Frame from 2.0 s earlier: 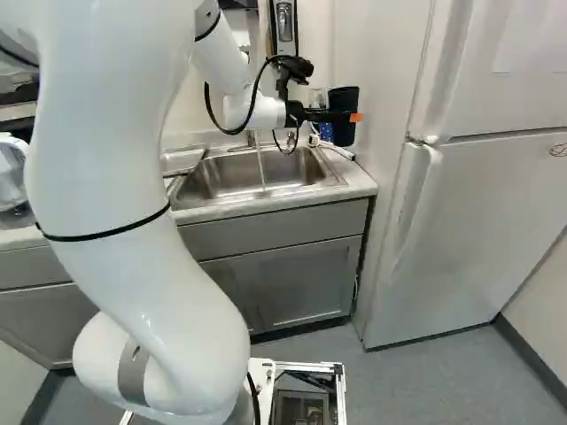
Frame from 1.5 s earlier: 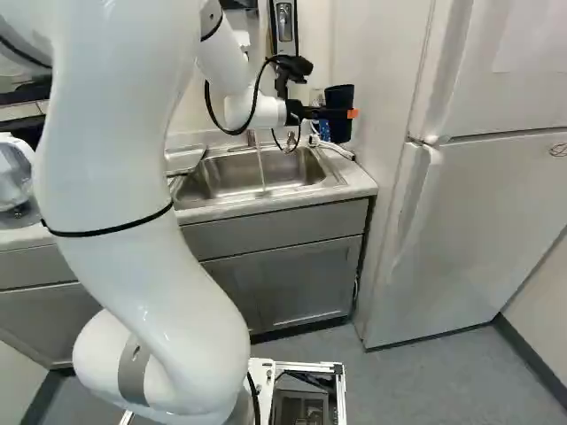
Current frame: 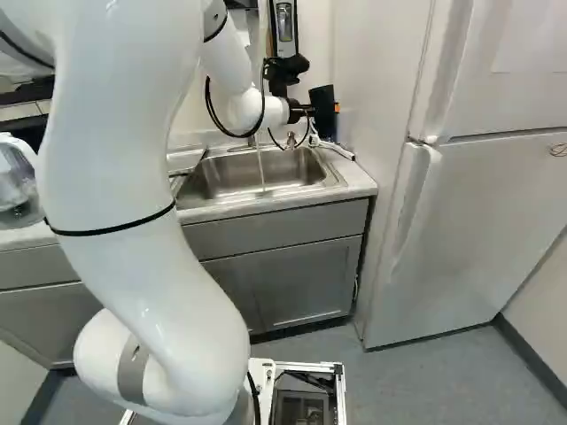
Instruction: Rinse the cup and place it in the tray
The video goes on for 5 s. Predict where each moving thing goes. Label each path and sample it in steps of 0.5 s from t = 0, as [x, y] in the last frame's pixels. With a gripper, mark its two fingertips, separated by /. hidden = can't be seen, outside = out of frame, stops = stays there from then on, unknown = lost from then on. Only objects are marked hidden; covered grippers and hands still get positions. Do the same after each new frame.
black cup: [323, 112] [320, 112] [317, 113] [315, 113] [314, 114] [311, 115] [308, 118] [305, 120] [300, 122] [299, 129] [294, 138]
robot gripper: [338, 108]/[321, 105] [335, 110]/[317, 107] [332, 111]/[313, 109] [329, 112]/[309, 110] [328, 112]/[307, 110] [324, 113]/[302, 112] [320, 115]/[298, 115] [316, 117]/[295, 118] [312, 119]/[291, 120] [310, 126]/[289, 127] [306, 135]/[284, 135]

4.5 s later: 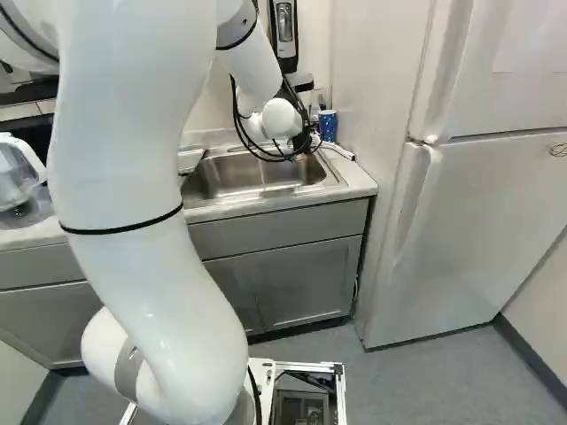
black cup: [299, 129] [294, 138] [287, 146] [277, 152] [266, 154] [262, 153] stops
robot gripper: [310, 126]/[289, 127] [306, 135]/[284, 135] [299, 142]/[277, 143] [288, 148]/[267, 149] [278, 149]/[256, 151] [273, 149]/[252, 151] stops

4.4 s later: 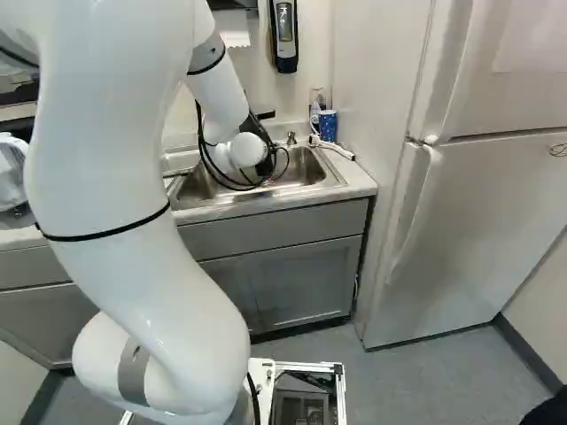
black cup: [261, 153] [261, 153] [261, 153] [261, 153] [261, 153] [261, 153] [261, 153] [261, 153] [260, 153] [252, 154] [240, 154]
robot gripper: [273, 149]/[252, 151] [273, 149]/[252, 151] [273, 149]/[252, 151] [273, 149]/[252, 151] [273, 149]/[252, 151] [273, 149]/[252, 151] [273, 149]/[252, 151] [273, 149]/[251, 151] [272, 149]/[251, 151] [264, 150]/[243, 151] [251, 150]/[230, 152]

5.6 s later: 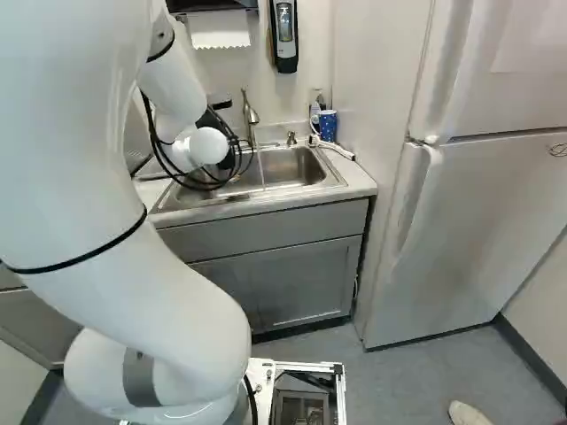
black cup: [221, 147] [206, 137] [198, 136] [197, 136] [197, 136] stops
robot gripper: [233, 143]/[212, 145] [218, 133]/[197, 135] [209, 132]/[188, 134] [209, 135]/[188, 132] [208, 138]/[189, 129] [206, 140]/[191, 126] [204, 141]/[193, 124] [202, 142]/[195, 122] [199, 142]/[197, 121] [197, 142]/[200, 121] [196, 141]/[202, 121]

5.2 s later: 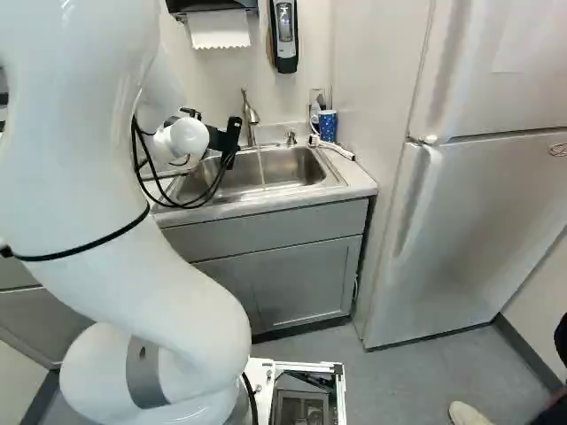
robot gripper: [196, 141]/[202, 121] [196, 141]/[202, 121] [199, 142]/[199, 121] [201, 142]/[196, 122] [203, 141]/[194, 123] [205, 140]/[192, 125] [207, 138]/[190, 128] [208, 137]/[188, 131] [209, 134]/[188, 133] stops

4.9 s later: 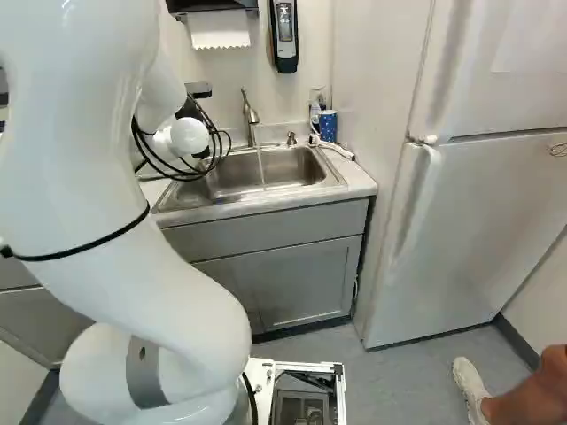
black cup: [198, 136] [189, 135] [180, 136] [175, 142] [175, 148] stops
robot gripper: [209, 132]/[188, 135] [201, 131]/[180, 133] [191, 132]/[170, 134] [186, 138]/[165, 141] [187, 144]/[166, 147] [187, 144]/[166, 147] [191, 141]/[159, 146] [191, 134]/[155, 138] [191, 126]/[151, 131] [187, 117]/[147, 122] [184, 107]/[144, 113]

